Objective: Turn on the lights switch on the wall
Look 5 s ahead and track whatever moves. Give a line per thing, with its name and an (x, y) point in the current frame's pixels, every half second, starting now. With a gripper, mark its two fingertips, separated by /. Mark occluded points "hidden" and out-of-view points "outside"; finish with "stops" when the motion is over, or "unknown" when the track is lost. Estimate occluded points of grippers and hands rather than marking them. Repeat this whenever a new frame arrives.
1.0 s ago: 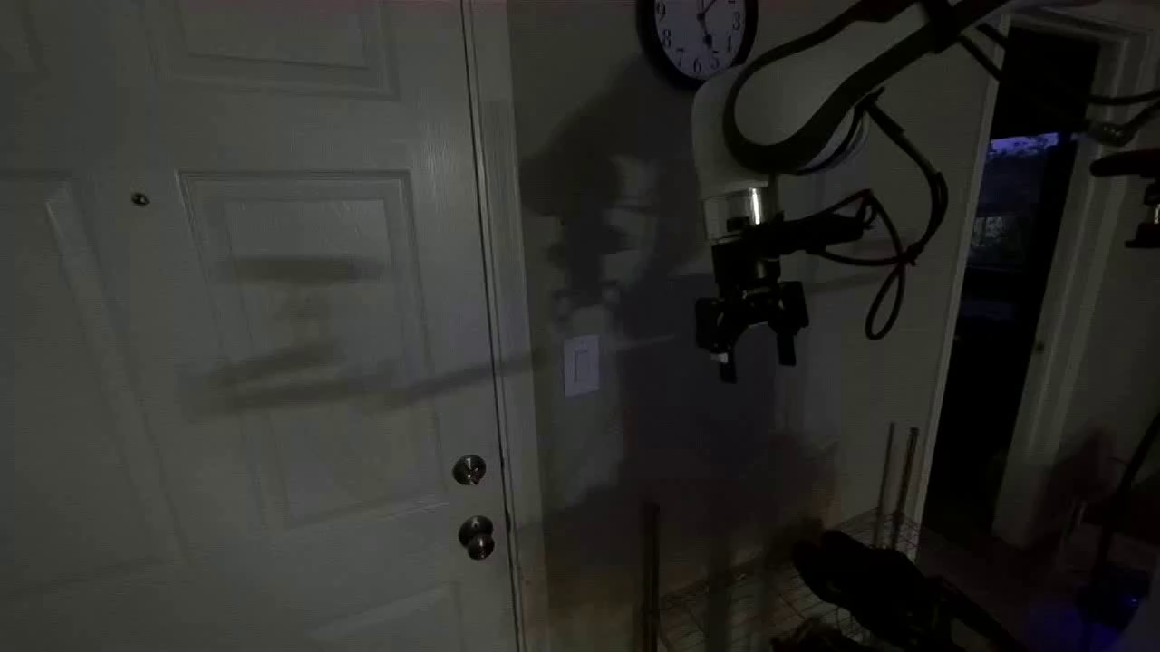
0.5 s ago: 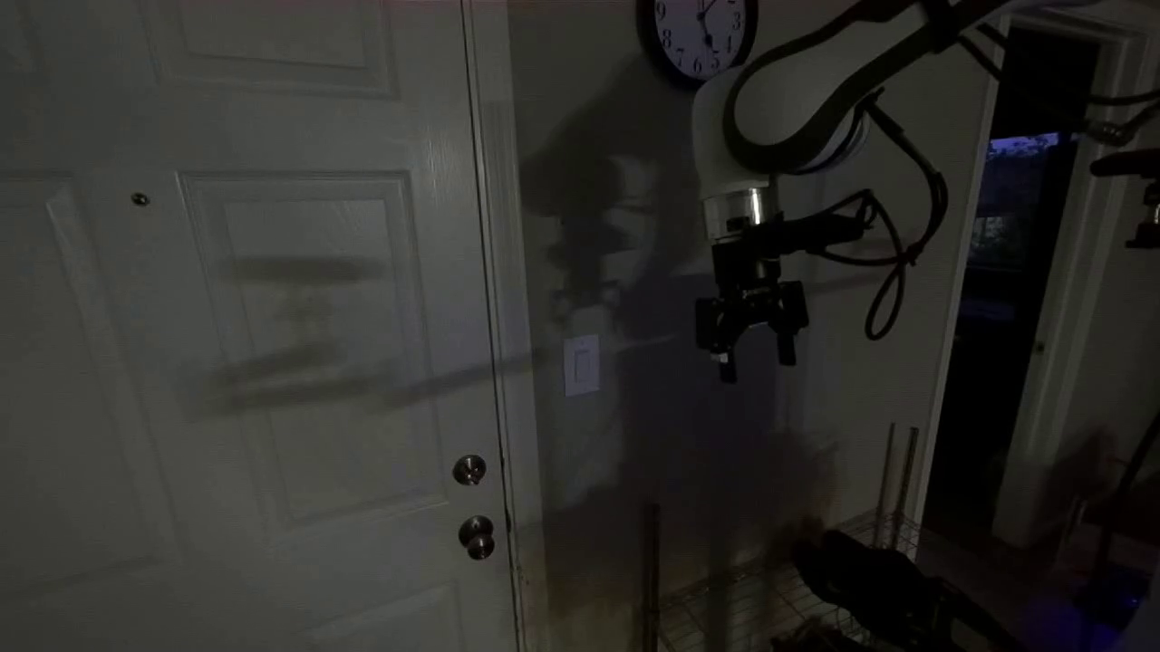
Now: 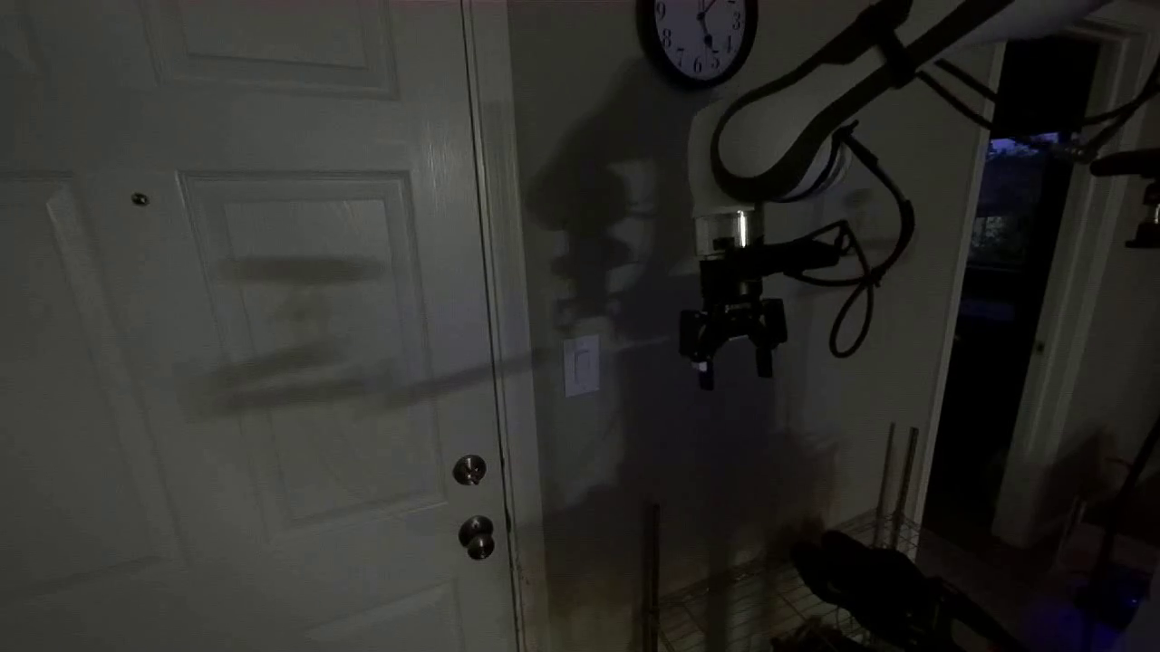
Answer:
gripper: (765, 376)/(711, 388) (709, 379)/(662, 387) (678, 373)/(634, 382) (650, 365)/(605, 372) (650, 364)/(605, 372) (640, 371)/(598, 377) (615, 380)/(594, 382) (596, 364)/(595, 364) (595, 364)/(594, 364) (583, 380)/(581, 380) (592, 373)/(591, 373)

